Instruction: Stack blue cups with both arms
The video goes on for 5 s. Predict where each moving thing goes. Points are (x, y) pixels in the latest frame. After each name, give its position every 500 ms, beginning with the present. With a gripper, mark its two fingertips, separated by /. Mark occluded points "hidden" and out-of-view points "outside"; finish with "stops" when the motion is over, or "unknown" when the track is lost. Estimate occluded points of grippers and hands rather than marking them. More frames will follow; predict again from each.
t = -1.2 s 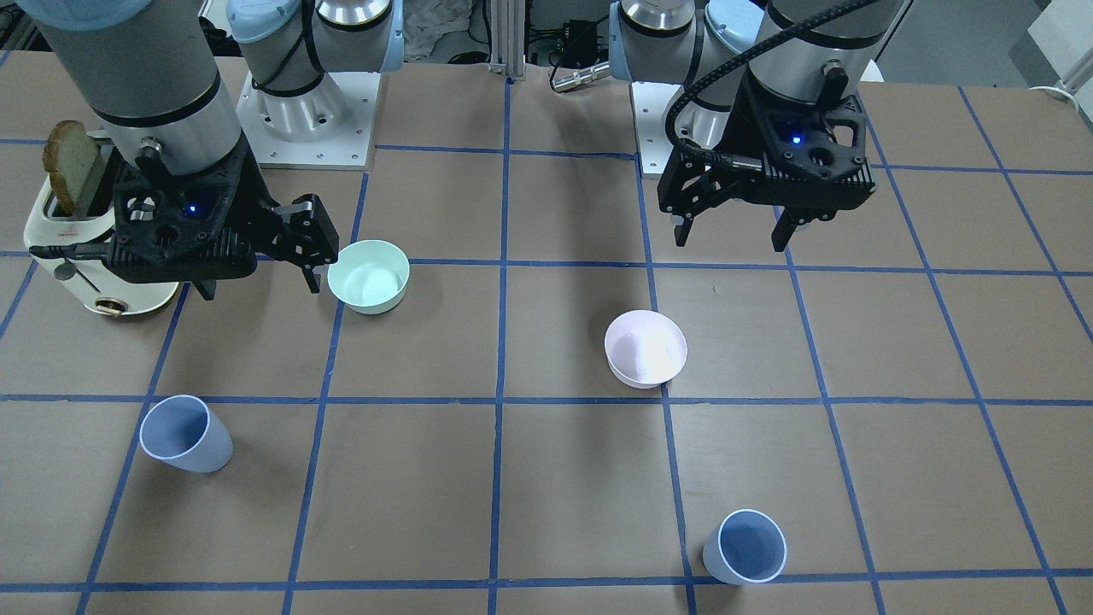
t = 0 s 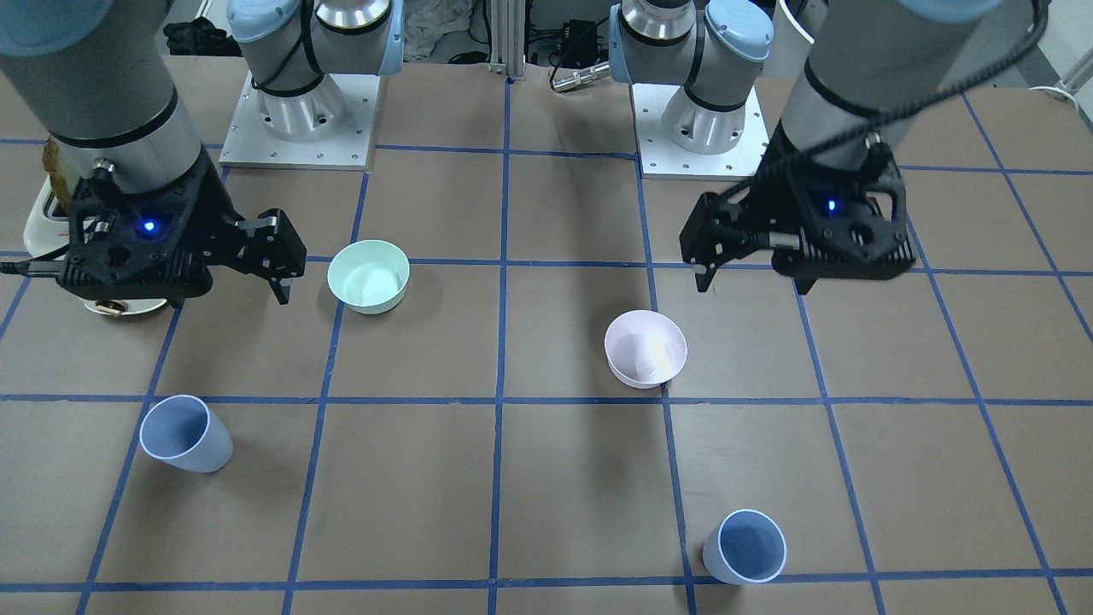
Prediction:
blue cup: (186, 434) (186, 434) (188, 434) (190, 434) (189, 433) (178, 432) (167, 430) (165, 424) (170, 413) (198, 397) (243, 381)
blue cup: (745, 547) (745, 547) (745, 547) (745, 547) (745, 547) hidden hidden hidden (502, 430) stops
robot's left gripper: (791, 292)/(701, 290) (782, 438)/(694, 435) (762, 521)/(682, 516) (771, 573)/(696, 563) (756, 557)/(691, 548) (715, 548)/(707, 546) (630, 503)/(627, 503) (483, 429)/(480, 429) (471, 424)/(465, 424) (485, 427)/(464, 430) (575, 394)/(493, 401)
robot's right gripper: (282, 299)/(186, 303) (201, 368)/(113, 370) (191, 416)/(116, 416) (203, 421)/(143, 420) (173, 425)/(167, 425) (156, 430)/(152, 430) (143, 428)/(139, 428) (134, 417)/(129, 417) (143, 410)/(139, 410) (156, 399)/(152, 399) (215, 377)/(211, 377)

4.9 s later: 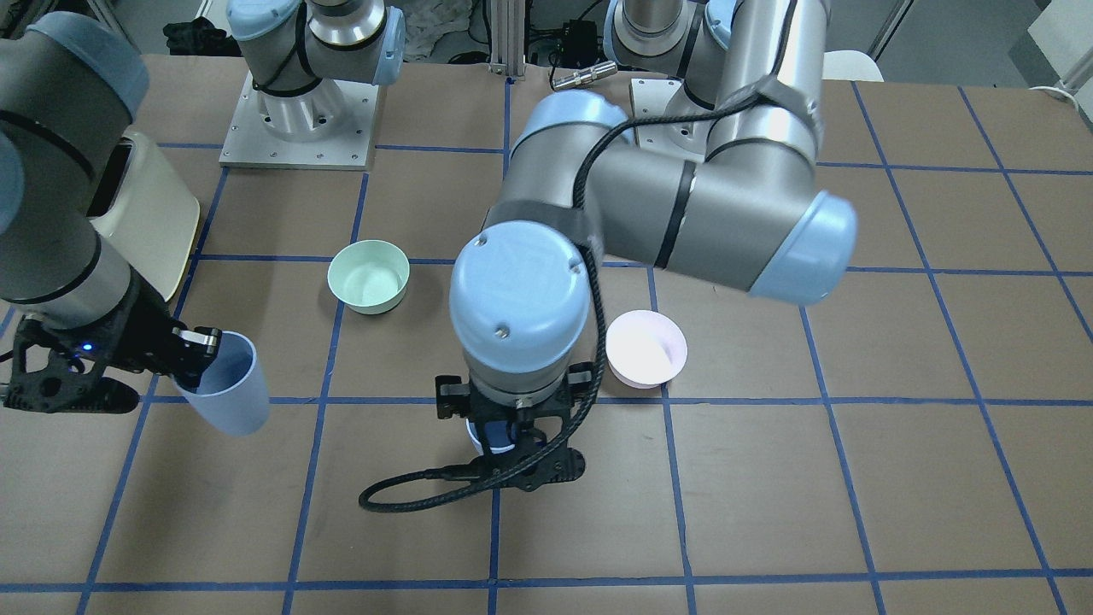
blue cup: (224, 383) (352, 373) (432, 378) (504, 384) (505, 396) (501, 403) (498, 409) stops
robot's left gripper: (555, 405)/(480, 412) (701, 308)/(605, 309) (724, 261)/(638, 260) (741, 261)/(652, 259) (782, 246)/(695, 241) (782, 254)/(697, 249) stops
robot's right gripper: (200, 380)/(195, 380) (333, 362)/(329, 361) (441, 355)/(437, 354) (476, 371)/(472, 370) (478, 383)/(475, 382) (473, 394)/(468, 394) (448, 417)/(382, 406) (340, 346)/(250, 345) (321, 241)/(232, 246) stops

